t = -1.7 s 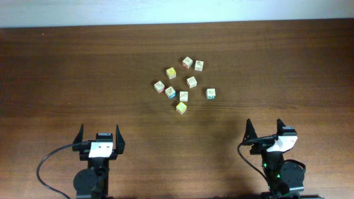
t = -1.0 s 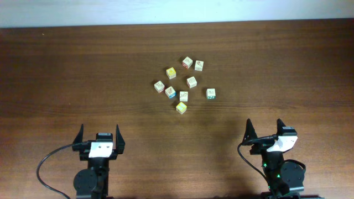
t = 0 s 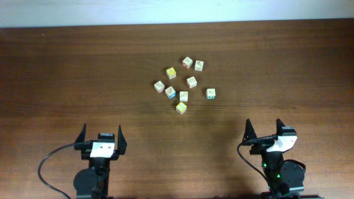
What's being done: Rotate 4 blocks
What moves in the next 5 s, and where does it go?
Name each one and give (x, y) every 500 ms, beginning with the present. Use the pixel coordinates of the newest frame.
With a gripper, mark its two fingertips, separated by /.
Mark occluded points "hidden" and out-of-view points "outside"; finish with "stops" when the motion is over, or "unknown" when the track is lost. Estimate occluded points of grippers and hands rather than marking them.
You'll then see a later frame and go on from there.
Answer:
green-lettered wooden block: (211, 94) (211, 94) (211, 94) (211, 94) (216, 98) (213, 112) (211, 122) stops
yellow wooden block: (181, 108) (181, 108) (181, 108) (181, 108) (181, 108) (181, 108) (181, 108) (182, 108) (183, 109) (183, 111) (187, 114)
robot's left gripper: (87, 125)/(118, 126) (93, 97)/(126, 103) (104, 69)/(131, 70) (105, 77)/(130, 72) stops
robot's right gripper: (248, 120)/(276, 119) (240, 99)/(268, 90) (220, 70)/(243, 69) (202, 85)/(218, 85) (208, 94)/(214, 94) (208, 122)/(214, 122) (188, 89)/(200, 90) (177, 106)/(189, 109) (180, 109)/(187, 108) (179, 107)/(187, 104) (180, 112)/(186, 110)

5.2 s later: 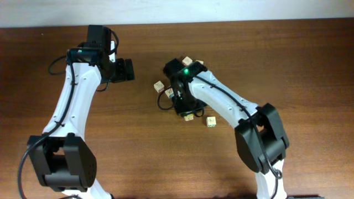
yellow wooden block: (189, 116) (196, 119) (200, 121) stops
pale wooden picture block: hidden hidden (184, 99) (186, 108) (188, 116) (191, 120) stops
robot's right gripper: (185, 115)/(191, 113) (197, 120)/(205, 120) (180, 87)/(192, 86) (182, 94)/(191, 93) (184, 100)/(190, 100) (187, 119)/(198, 117) (188, 71)/(200, 68) (186, 86)/(196, 84) (184, 81)/(197, 71) (185, 83)/(190, 80) (171, 106)/(177, 104)

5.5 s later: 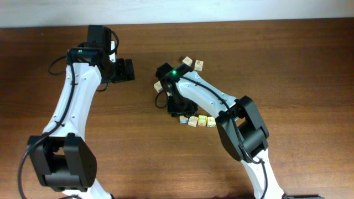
green-lettered wooden block: (211, 122) (213, 122) (213, 122) (215, 123) (217, 123) (220, 123) (220, 123) (220, 123) (207, 121) (199, 119) (199, 119)
yellow wooden block: (202, 121) (205, 121) (205, 121) (207, 121) (209, 121) (211, 122) (211, 122) (211, 123) (199, 121) (191, 119) (191, 119)
pale wooden picture block: (193, 121) (196, 122) (196, 122) (198, 122) (200, 122) (202, 122) (202, 122) (202, 122) (190, 120) (183, 119) (183, 119)
blue-sided wooden block: (184, 118) (185, 118) (185, 118) (188, 118) (191, 119) (195, 119) (195, 119) (195, 119) (182, 119) (174, 118) (174, 118)
robot's left gripper: (104, 79)/(131, 74) (104, 79)/(131, 74) (104, 79)/(131, 74) (104, 79)/(131, 74) (104, 79)/(131, 74) (104, 79)/(131, 74) (104, 79)/(131, 74) (104, 79)/(131, 74) (104, 79)/(131, 74) (104, 79)/(131, 74) (136, 75)/(138, 74)
robot's right gripper: (179, 116)/(188, 116) (184, 87)/(195, 86) (185, 101)/(185, 101) (185, 113)/(185, 113) (177, 118)/(177, 118) (193, 107)/(193, 107) (211, 116)/(211, 116) (242, 115)/(242, 115) (216, 121)/(216, 121) (220, 109)/(222, 109) (237, 90)/(242, 92)

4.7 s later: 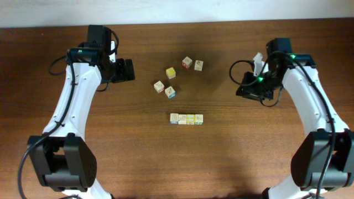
robot's left gripper: (105, 79)/(131, 74) (149, 77)/(149, 77) (163, 112)/(163, 112) (165, 111)/(165, 111) (170, 115)/(170, 115) (171, 116)/(171, 116) (171, 117)/(171, 117) (171, 116)/(171, 116) (171, 116)/(171, 116) (170, 116)/(170, 116) (168, 116)/(168, 116)
robot's right gripper: (237, 93)/(242, 95) (240, 89)/(244, 90) (214, 114)/(214, 114) (211, 115)/(211, 115) (211, 115)/(211, 116) (211, 115)/(211, 116) (211, 115)/(211, 116) (211, 116)/(211, 116) (207, 120)/(207, 120) (204, 120)/(204, 120) (198, 115)/(198, 115)

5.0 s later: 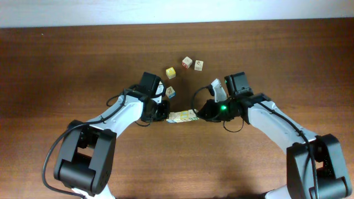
green-lettered wooden block: (194, 114) (185, 112) (177, 111) (172, 110) (170, 110) (167, 109) stops
yellow wooden block: (186, 116) (180, 114) (174, 114) (170, 113) (169, 113) stops
pale wooden picture block: (179, 117) (174, 116) (171, 116) (169, 116) stops
robot's left gripper: (168, 116)/(168, 116) (164, 116)/(164, 116) (165, 117)/(165, 117) (164, 117)/(164, 117) (145, 105)/(145, 105) (109, 73)/(132, 70) stops
robot's right gripper: (198, 115)/(198, 115) (187, 113)/(187, 113) (175, 112)/(175, 112) (171, 110)/(171, 110) (169, 110)/(169, 110) (168, 110)/(168, 110) (168, 110)/(168, 110) (166, 108)/(166, 108) (166, 108)/(166, 108) (221, 126)/(251, 115) (253, 102)/(288, 92)

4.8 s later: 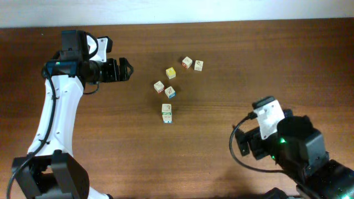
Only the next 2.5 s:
robot's left gripper: (109, 72)/(132, 69) (108, 72)/(132, 69) (108, 72)/(132, 69) (89, 91)/(120, 95) (90, 123)/(121, 127) (90, 123)/(121, 127)
robot's right gripper: (234, 128)/(265, 112) (239, 123)/(269, 114) stops

